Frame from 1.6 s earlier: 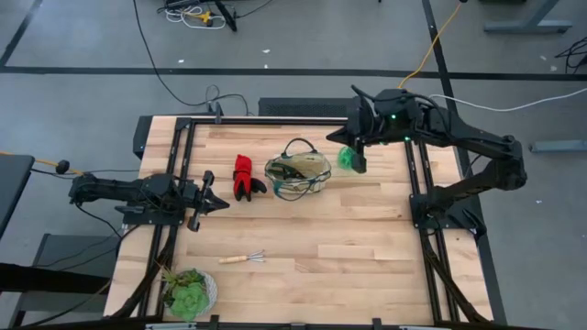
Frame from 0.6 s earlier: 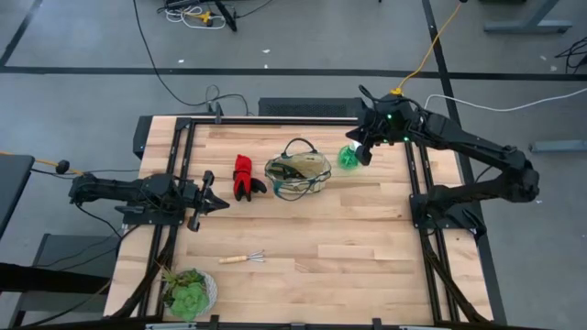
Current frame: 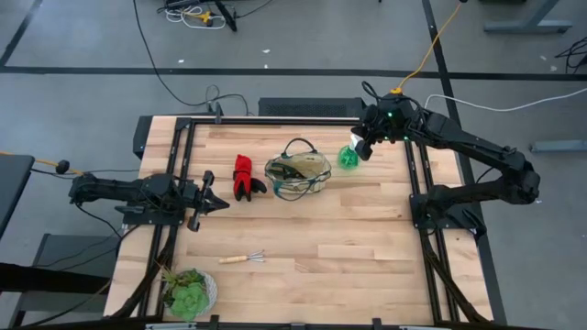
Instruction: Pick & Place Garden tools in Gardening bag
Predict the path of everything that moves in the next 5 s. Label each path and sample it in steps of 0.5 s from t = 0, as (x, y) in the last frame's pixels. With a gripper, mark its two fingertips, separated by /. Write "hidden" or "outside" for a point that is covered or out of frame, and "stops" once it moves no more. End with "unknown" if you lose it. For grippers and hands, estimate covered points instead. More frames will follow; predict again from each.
robot's right gripper: (351, 131)/(351, 131) (352, 129)/(355, 126) (354, 129)/(363, 123) (348, 139)/(360, 129) (348, 142)/(360, 133) (349, 144)/(362, 136) (350, 144)/(362, 137) (352, 142)/(359, 138) (352, 143)/(356, 141) stops

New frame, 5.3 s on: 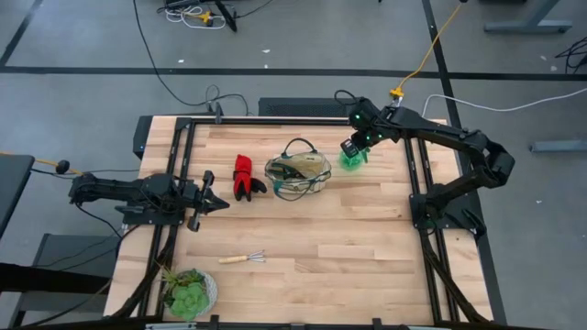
green spray bottle: (352, 156) (350, 142) (351, 133) (350, 134) (346, 140) (348, 140) (353, 136) (357, 134) (353, 137) (343, 147) (337, 155)
robot's right gripper: (354, 142)/(356, 141) (353, 128)/(355, 127) (357, 118)/(359, 117) (357, 120)/(359, 119) (352, 128)/(353, 126) (351, 131)/(352, 129) (364, 124)/(365, 122) (374, 122)/(376, 120) (371, 126)/(372, 124) (362, 136)/(363, 133) (357, 143)/(357, 140)

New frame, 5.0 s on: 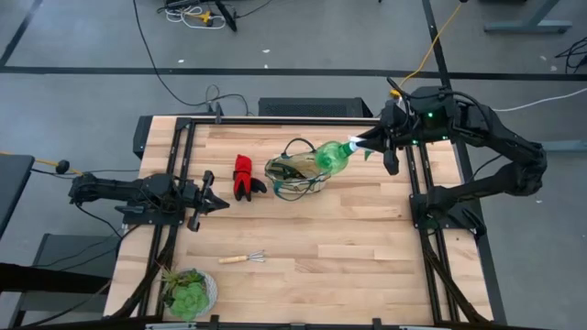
green spray bottle: (337, 155) (327, 159) (316, 161) (315, 161) (316, 162) (314, 169) stops
robot's right gripper: (357, 143)/(357, 140) (341, 148)/(342, 145) (324, 152)/(325, 149) (323, 152)/(323, 150) (323, 152)/(324, 149) (317, 162)/(317, 160) (319, 161)/(319, 159) (319, 163)/(320, 157) (319, 165)/(319, 154) (314, 162)/(315, 151) (313, 156)/(314, 144)

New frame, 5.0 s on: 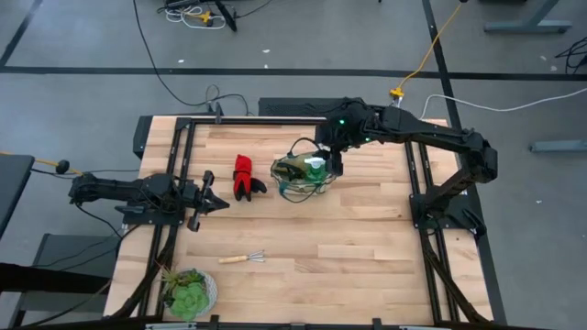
robot's right gripper: (313, 156)/(314, 144) (318, 151)/(319, 140) (332, 137)/(332, 136) (340, 133)/(340, 133) (346, 137)/(346, 137) (347, 156)/(347, 156) (353, 172)/(353, 172) (357, 182)/(357, 182) (363, 186)/(363, 186) (365, 193)/(365, 193) (365, 198)/(365, 198)

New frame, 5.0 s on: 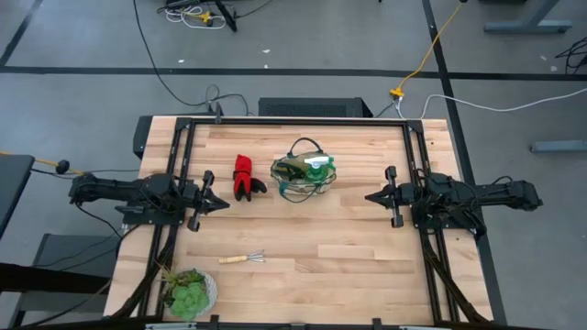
robot's left gripper: (229, 205)/(229, 206) (229, 205)/(229, 206) (229, 205)/(229, 206) (229, 205)/(229, 206) (229, 205)/(229, 206) (229, 205)/(229, 206) (228, 204)/(227, 205) (227, 202)/(227, 204) (221, 194)/(221, 195) (212, 183)/(212, 183) (219, 183)/(219, 183)

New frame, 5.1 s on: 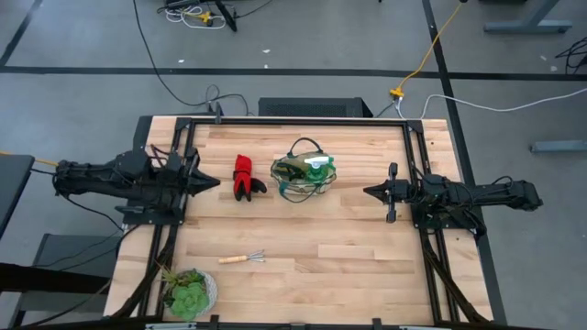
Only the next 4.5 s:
robot's left gripper: (221, 182)/(221, 182) (227, 177)/(227, 177) (239, 183)/(239, 183) (246, 191)/(246, 191) (242, 186)/(242, 186) (244, 183)/(244, 183) (253, 197)/(253, 198) (254, 227)/(254, 227) (253, 242)/(252, 242) (252, 252)/(252, 252)

